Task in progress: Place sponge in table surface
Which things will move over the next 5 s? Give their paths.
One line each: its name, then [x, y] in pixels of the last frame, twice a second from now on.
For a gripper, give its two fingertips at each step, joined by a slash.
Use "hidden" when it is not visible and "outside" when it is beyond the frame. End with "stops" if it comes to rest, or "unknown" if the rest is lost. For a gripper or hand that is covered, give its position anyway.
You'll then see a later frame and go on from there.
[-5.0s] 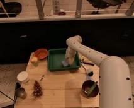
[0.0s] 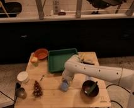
robot gripper: [62, 83]/[69, 86] [62, 82]/[69, 86] [61, 81]/[70, 86] [61, 81]/[70, 87] [61, 80]/[71, 87] [60, 79]/[72, 87] [60, 79]/[72, 87] [59, 78]/[73, 88] stops

